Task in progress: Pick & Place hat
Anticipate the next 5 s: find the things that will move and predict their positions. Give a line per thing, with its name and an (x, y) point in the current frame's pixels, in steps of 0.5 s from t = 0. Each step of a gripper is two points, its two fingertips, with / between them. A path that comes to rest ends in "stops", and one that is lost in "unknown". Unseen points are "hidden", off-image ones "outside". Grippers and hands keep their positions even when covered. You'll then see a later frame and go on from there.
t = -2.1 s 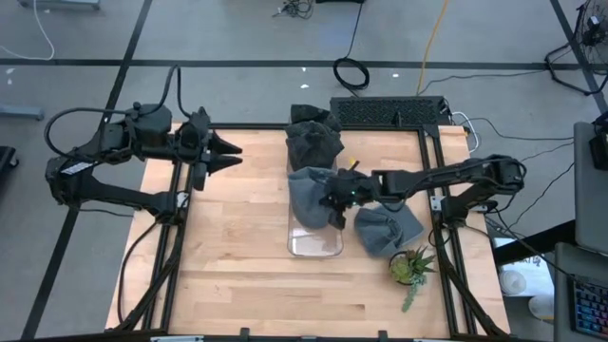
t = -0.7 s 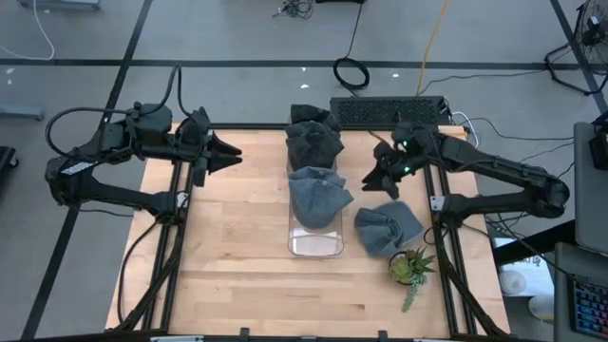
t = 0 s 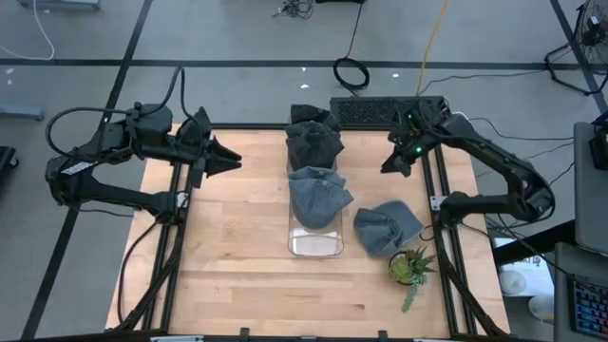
blue denim cap: (388, 228) (388, 228) (388, 228) (388, 228) (388, 229) (388, 230) (388, 209) (388, 175) (384, 131) (378, 95) (367, 77)
robot's left gripper: (242, 159)/(241, 165) (242, 159)/(241, 165) (242, 159)/(241, 165) (241, 159)/(241, 165) (241, 159)/(241, 166) (241, 159)/(241, 165) (241, 149)/(243, 154) (243, 141)/(244, 143) (242, 136)/(244, 137) (242, 135)/(244, 135) (239, 123)/(241, 121)
robot's right gripper: (380, 168)/(381, 165) (390, 170)/(391, 162) (393, 179)/(392, 170) (391, 196)/(389, 188) (390, 207)/(388, 199) (391, 210)/(391, 210) (402, 195)/(402, 195) (403, 168)/(403, 168) (407, 126)/(407, 126) (406, 94)/(406, 94) (398, 67)/(398, 67)

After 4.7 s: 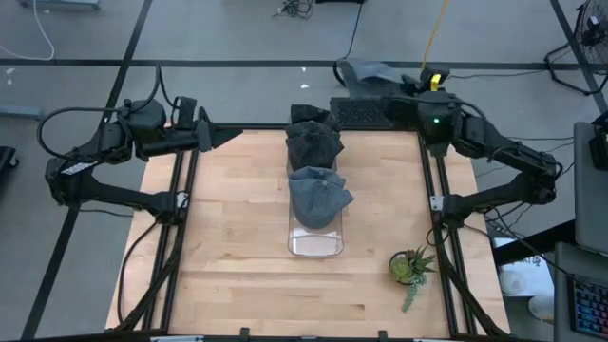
blue denim cap: (376, 81) (361, 75) (335, 81) (333, 70) (327, 78) (324, 85) (321, 91) (316, 98) (308, 103) (293, 109) (276, 116)
robot's left gripper: (241, 130)/(243, 131) (240, 116)/(240, 113) (262, 121)/(257, 111) (281, 95)/(272, 80) (289, 87)/(279, 70) (293, 85)/(288, 77) (292, 86)/(291, 85) (284, 75)/(283, 75) (281, 76)/(281, 76) (275, 94)/(275, 94) (256, 103)/(256, 104)
robot's right gripper: (404, 78)/(404, 78) (387, 74)/(387, 74) (363, 79)/(363, 79) (368, 66)/(368, 66) (362, 77)/(362, 77) (360, 83)/(360, 83) (358, 84)/(359, 84) (357, 96)/(367, 85) (357, 125)/(381, 105) (342, 164)/(357, 142) (337, 169)/(349, 149)

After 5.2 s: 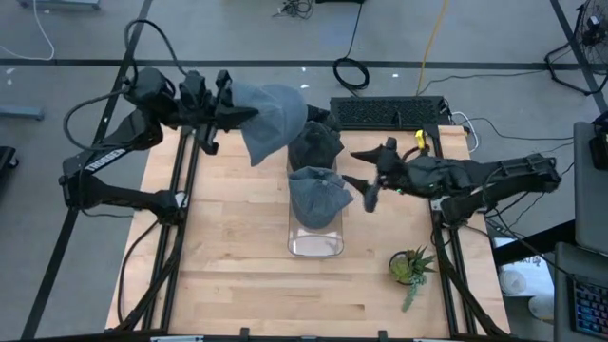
blue denim cap: (269, 119) (274, 137) (279, 171) (289, 178) (294, 190) (302, 202) (308, 208) (314, 213) stops
robot's left gripper: (257, 108)/(257, 109) (267, 136)/(267, 137) (280, 158)/(280, 159) (299, 174)/(298, 175) (303, 192)/(303, 193) (304, 212)/(304, 212) (304, 221)/(303, 222) (315, 231)/(314, 231) (310, 215)/(309, 215) (317, 208)/(316, 208) (317, 192)/(309, 204)
robot's right gripper: (342, 174)/(351, 155) (381, 185)/(380, 170) (387, 181)/(387, 170) (384, 182)/(386, 173) (383, 180)/(387, 172) (387, 169)/(393, 160) stops

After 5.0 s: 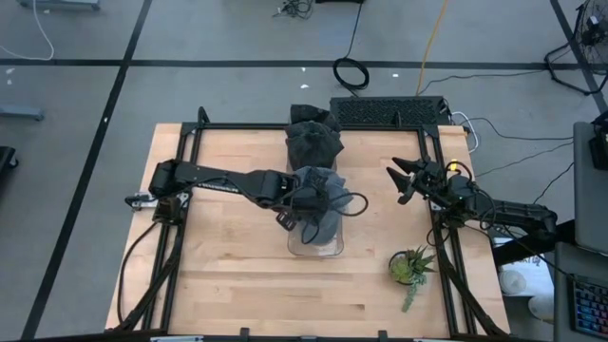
robot's left gripper: (317, 192)/(309, 204) (315, 223)/(301, 240) (321, 230)/(321, 231) (330, 207)/(330, 207) (324, 206)/(323, 208) (303, 198)/(301, 203) (276, 178)/(276, 179) (250, 172)/(250, 172) (236, 170)/(236, 170) (235, 173)/(235, 173) (241, 178)/(241, 179)

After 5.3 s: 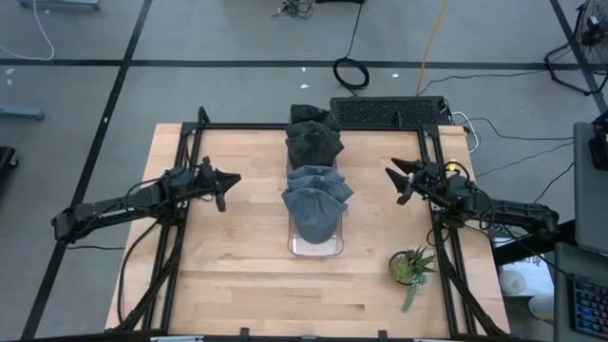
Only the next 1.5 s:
robot's left gripper: (241, 177)/(242, 180) (240, 175)/(241, 177) (234, 169)/(235, 172) (233, 168)/(234, 170)

